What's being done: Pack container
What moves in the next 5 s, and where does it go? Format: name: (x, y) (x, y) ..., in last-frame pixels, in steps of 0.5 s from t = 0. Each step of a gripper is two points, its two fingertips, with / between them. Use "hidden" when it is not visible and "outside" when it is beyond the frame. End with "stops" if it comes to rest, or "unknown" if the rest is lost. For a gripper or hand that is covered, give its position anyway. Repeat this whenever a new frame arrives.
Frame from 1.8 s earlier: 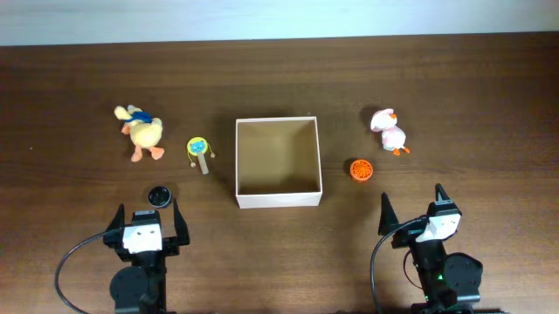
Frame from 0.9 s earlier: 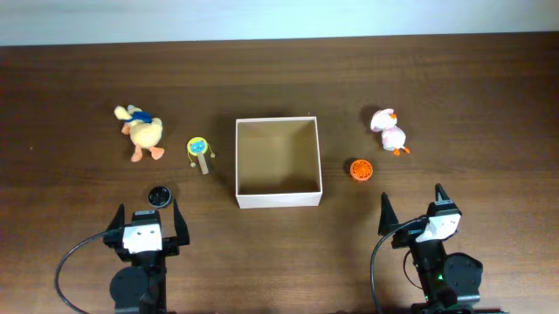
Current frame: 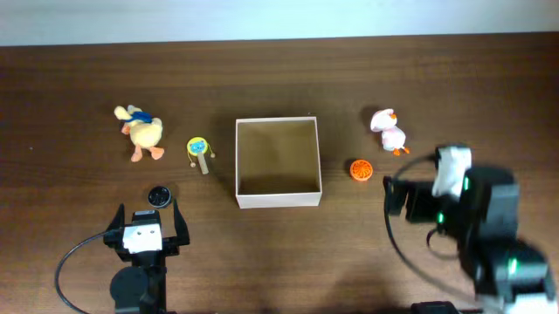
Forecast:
pink and white toy duck: (390, 132) (390, 132) (390, 132) (390, 132) (390, 132) (389, 131) (388, 130) (388, 130) (391, 115) (374, 106) (343, 104)
robot's right gripper: (385, 179)/(430, 178) (369, 127)/(411, 122) (374, 128)/(412, 123) (391, 130)/(427, 129) (378, 133)/(412, 135) (378, 131)/(410, 134) (385, 137)/(396, 138) (390, 138)/(390, 138) (393, 130)/(393, 130) (388, 105)/(388, 105) (349, 82)/(349, 82)

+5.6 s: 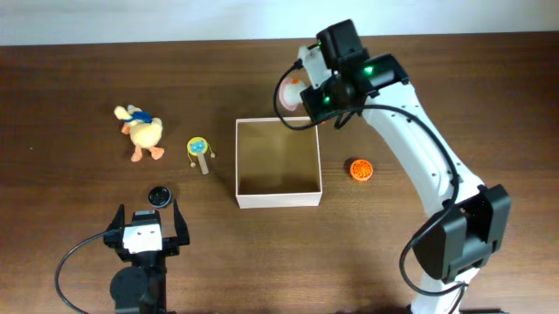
pink and white toy duck: (305, 100) (282, 139) (278, 164) (280, 175) (283, 183) (286, 189) stops
robot's right gripper: (310, 104)/(310, 104) (289, 138)/(289, 138) (283, 161)/(284, 161) (289, 182)/(289, 182) (286, 196)/(295, 179) (279, 190)/(291, 168) (272, 117)/(290, 101) (362, 109)/(385, 107) (359, 159)/(380, 158) (352, 168)/(376, 169) (350, 172)/(375, 173)

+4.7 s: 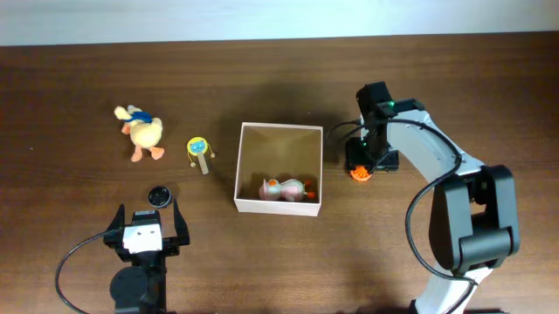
orange round disc: (361, 170) (361, 170) (361, 170) (361, 170) (361, 170) (361, 170) (361, 170) (361, 170) (361, 170) (359, 158) (362, 110)
robot's right gripper: (350, 167)/(376, 168) (353, 171)/(372, 172) (351, 170)/(372, 170) (351, 170)/(373, 170) (352, 168)/(371, 169) (351, 169)/(370, 169) (351, 170)/(370, 170) (351, 172)/(370, 172) (353, 171)/(366, 171) (351, 154)/(364, 153) (352, 106)/(364, 105)

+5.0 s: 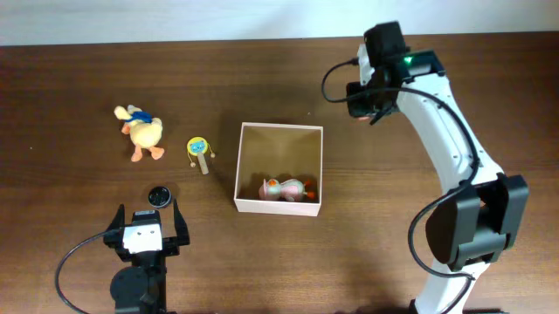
orange round disc: (362, 110) hidden hidden hidden (303, 148) (296, 152) (290, 156) (288, 157) (289, 157) (294, 158) (302, 157)
robot's right gripper: (352, 108)/(364, 107) (317, 112)/(329, 108) (292, 130)/(303, 126) (294, 142)/(305, 138) (298, 155)/(308, 151) (294, 152)/(304, 147) (291, 153)/(309, 144) (287, 155)/(300, 148) (271, 157)/(271, 157) (273, 160)/(273, 160) (291, 152)/(291, 152)

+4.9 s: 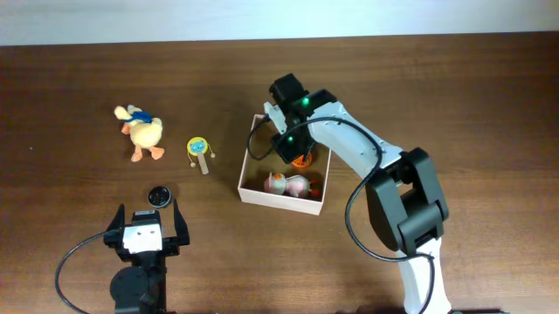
orange round disc: (301, 157) (307, 157) (308, 160) (307, 163) (303, 167) (303, 167) (303, 167) (304, 166) (310, 163) (316, 160) (317, 159)
robot's right gripper: (288, 152)/(288, 152) (293, 152)/(294, 152) (295, 157)/(295, 157) (292, 161)/(292, 161) (286, 167)/(286, 167) (289, 169)/(289, 169) (287, 174)/(287, 174) (285, 176)/(285, 176) (288, 174)/(288, 174) (302, 168)/(302, 168) (296, 169)/(296, 169)

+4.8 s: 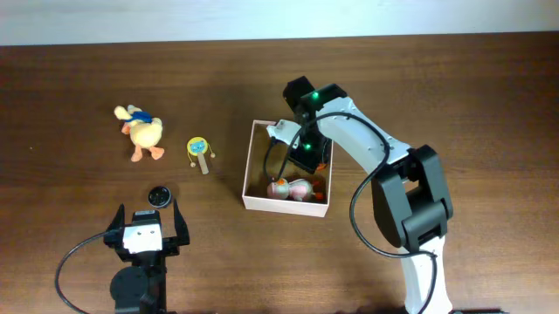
robot's left gripper: (124, 206)/(173, 201) (124, 206)/(173, 201) (124, 206)/(173, 201) (124, 206)/(173, 201) (124, 206)/(173, 201) (124, 206)/(173, 201) (124, 206)/(173, 201) (124, 206)/(173, 201) (123, 205)/(172, 200) (106, 190)/(163, 185) (101, 161)/(157, 155)
robot's right gripper: (302, 167)/(302, 167) (283, 154)/(283, 154) (258, 123)/(258, 123) (223, 133)/(223, 133) (242, 124)/(242, 124) (322, 94)/(322, 94) (398, 87)/(398, 87) (386, 75)/(427, 83) stops

